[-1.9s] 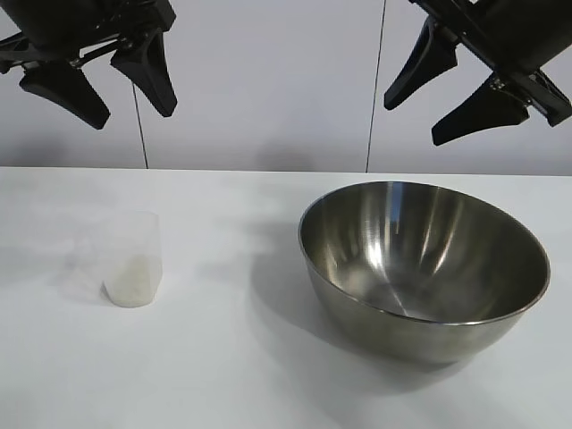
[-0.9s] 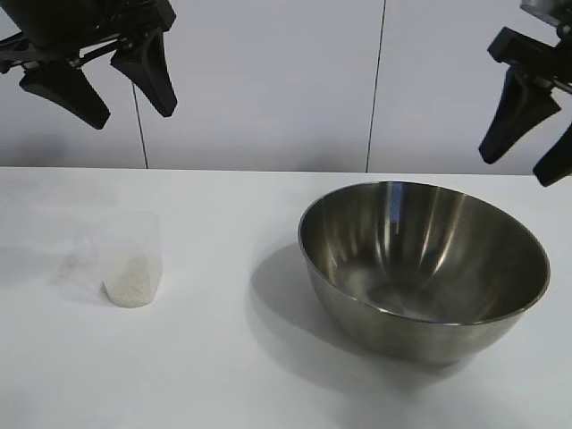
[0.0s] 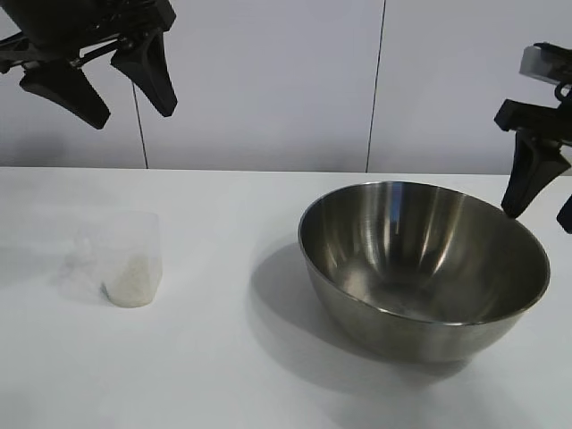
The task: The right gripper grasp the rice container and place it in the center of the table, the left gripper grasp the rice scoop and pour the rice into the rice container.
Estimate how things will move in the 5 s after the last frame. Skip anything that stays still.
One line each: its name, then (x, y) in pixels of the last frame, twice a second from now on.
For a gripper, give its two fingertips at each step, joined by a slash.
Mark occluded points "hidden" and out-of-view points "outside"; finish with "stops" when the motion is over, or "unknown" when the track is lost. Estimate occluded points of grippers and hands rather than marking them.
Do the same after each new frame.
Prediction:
stainless steel bowl: (424, 271) (424, 271) (424, 265) (381, 204) (313, 213) (290, 253) (289, 264) stops
robot's right gripper: (523, 222)/(558, 231) (494, 261)/(524, 271) (501, 270)/(505, 271) (480, 203)/(481, 204) (395, 216)/(396, 217) (384, 275)/(385, 275) (369, 250)/(399, 261) (421, 187)/(455, 200) (501, 119)/(536, 136) stops

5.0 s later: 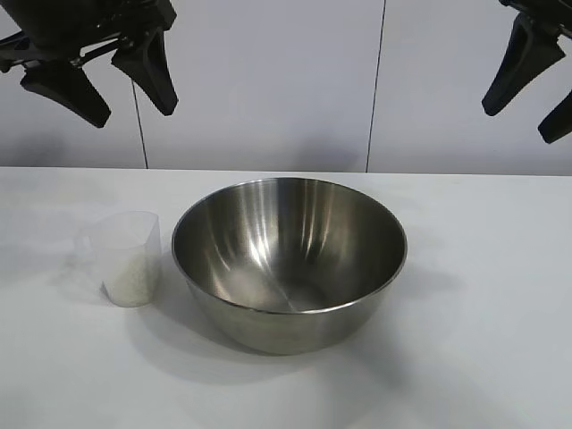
clear plastic rice scoop: (125, 258) (125, 258) (125, 258) (125, 258) (125, 258) (125, 258) (125, 258) (125, 258) (125, 258) (128, 257) (137, 255)
robot's left gripper: (116, 124)/(159, 117) (114, 117)/(157, 109) (55, 113)/(99, 106) (5, 181)/(53, 183) outside/(43, 251) (18, 309)/(62, 323) (20, 270)/(66, 278) (21, 274)/(66, 282) (44, 300)/(86, 309) (53, 284)/(94, 291) (69, 261)/(109, 268)
robot's right gripper: (499, 118)/(535, 136) (470, 108)/(505, 126) (477, 112)/(512, 129) stops

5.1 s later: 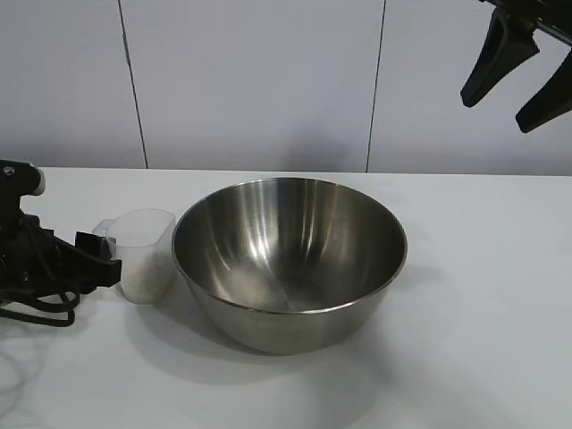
clear plastic rice scoop: (139, 255) (130, 253) (109, 247) (133, 180) (222, 155) (257, 175) (244, 146) (249, 148) (250, 145) (249, 137) (241, 84)
robot's left gripper: (72, 256)/(111, 263) (62, 255)/(97, 260) (80, 250)/(81, 250) (79, 177)/(80, 177) (186, 129)/(187, 129) (241, 135)/(241, 135) (257, 98)/(257, 99) (277, 102)/(277, 103) (298, 108)/(297, 108) (291, 110)/(290, 111) (247, 35)/(247, 36)

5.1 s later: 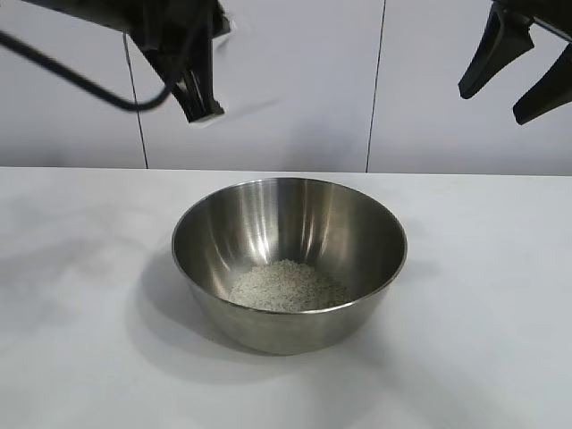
clear plastic rice scoop: (240, 72) hidden (61, 5) (66, 85) (71, 173) (75, 236) (67, 241) (66, 245) stops
robot's left gripper: (213, 25)/(213, 26) outside (25, 23)/(25, 22) (43, 51)/(43, 51) (51, 168)/(51, 168) (59, 233)/(59, 234) (46, 235)/(46, 236) (43, 232)/(49, 240) outside/(11, 220) (19, 162)/(47, 142) (95, 96)/(131, 89)

